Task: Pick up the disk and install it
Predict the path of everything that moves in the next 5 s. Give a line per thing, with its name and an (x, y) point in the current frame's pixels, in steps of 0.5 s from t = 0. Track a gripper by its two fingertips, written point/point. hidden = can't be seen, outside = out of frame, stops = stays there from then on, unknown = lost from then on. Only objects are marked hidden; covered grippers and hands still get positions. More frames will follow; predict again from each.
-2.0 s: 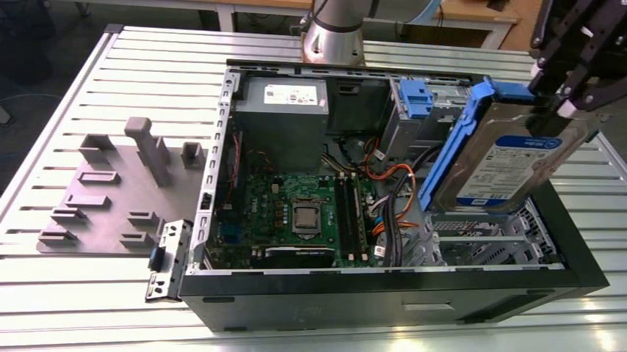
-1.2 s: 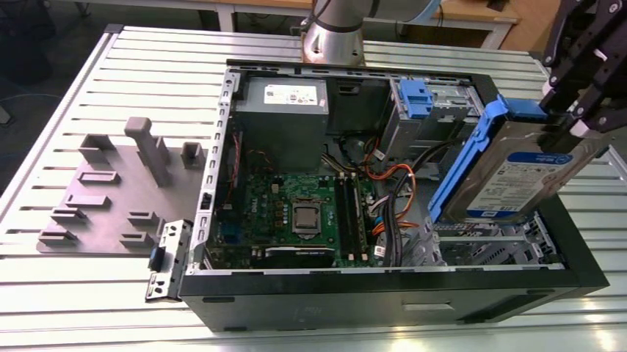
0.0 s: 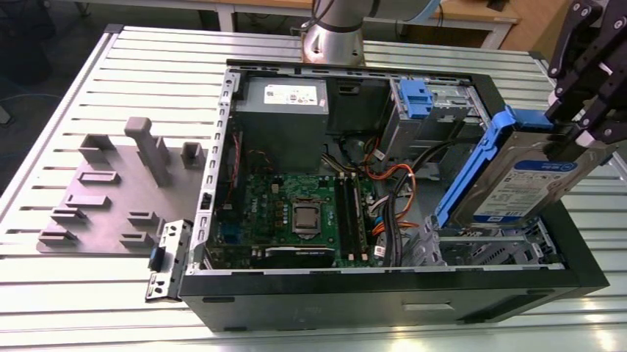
gripper: (544, 132)/(558, 152) (544, 133)/(558, 153) (541, 137)/(556, 157) (540, 138)/(554, 158) (537, 141)/(551, 161) (536, 142)/(550, 162) (531, 149)/(545, 168) (530, 150)/(544, 169) (533, 146)/(547, 165) stops

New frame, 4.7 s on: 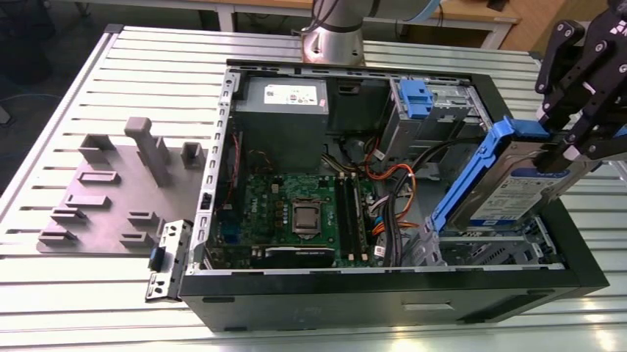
hard disk in blue caddy: (520, 178) (520, 178) (518, 180) (514, 184) (511, 188) (507, 192) (504, 196) (500, 201) (496, 205) (492, 210) (487, 215)
gripper: (533, 144)/(547, 163) (533, 144)/(546, 164) (534, 145)/(546, 165) (534, 146)/(547, 165) (528, 152)/(540, 171) (521, 158)/(533, 177) (515, 164)/(526, 183) (510, 170)/(521, 190) (506, 177)/(516, 196) (502, 183)/(512, 203) (499, 189)/(508, 209)

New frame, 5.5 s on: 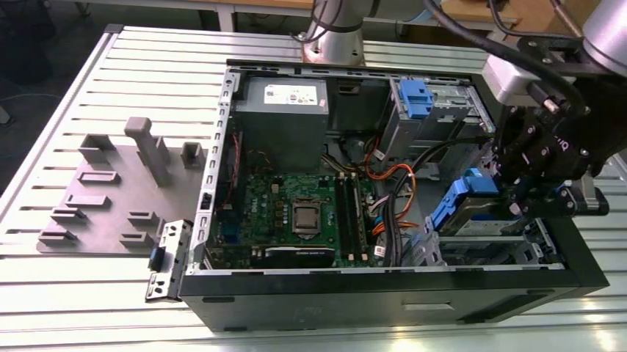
hard disk in blue caddy: (483, 220) (480, 224) (465, 240) (458, 246) stops

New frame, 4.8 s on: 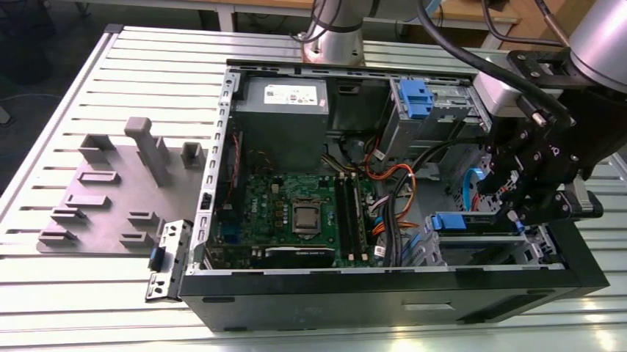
gripper: (490, 192)/(504, 221) (490, 192)/(504, 221) (490, 192)/(503, 221) (491, 191)/(505, 220) (491, 189)/(505, 218) (488, 181)/(501, 209) (486, 176)/(499, 204) stops

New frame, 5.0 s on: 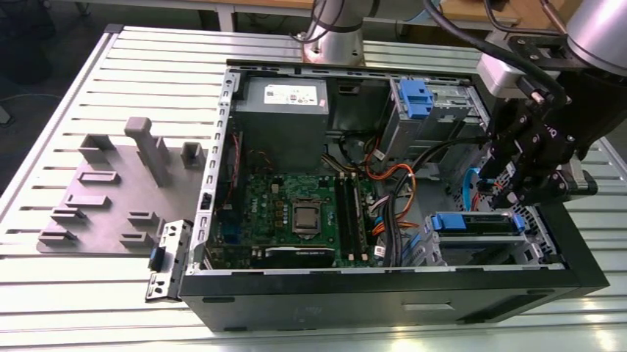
gripper: (490, 177)/(503, 204) (490, 178)/(503, 205) (491, 179)/(504, 205) (489, 179)/(502, 205) (488, 179)/(501, 205) (488, 179)/(501, 205) (492, 188)/(496, 197) (493, 192)/(494, 193) (492, 190)/(495, 195) stops

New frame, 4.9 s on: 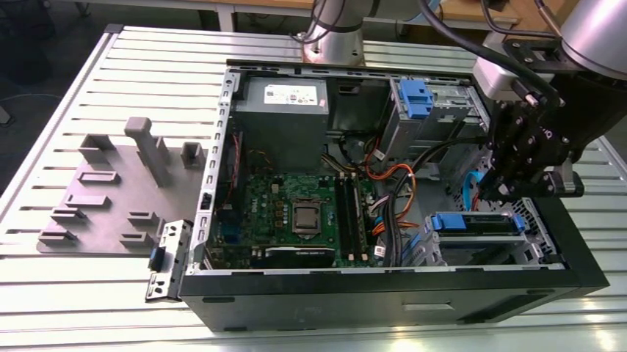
gripper: (490, 187)/(495, 197) (489, 186)/(494, 196) (489, 185)/(494, 196) (487, 184)/(494, 199) (487, 184)/(494, 200) (489, 189)/(491, 195) (489, 190)/(491, 194) (489, 190)/(491, 194) (490, 192)/(492, 196) (490, 198)/(492, 203) (491, 200)/(493, 205)

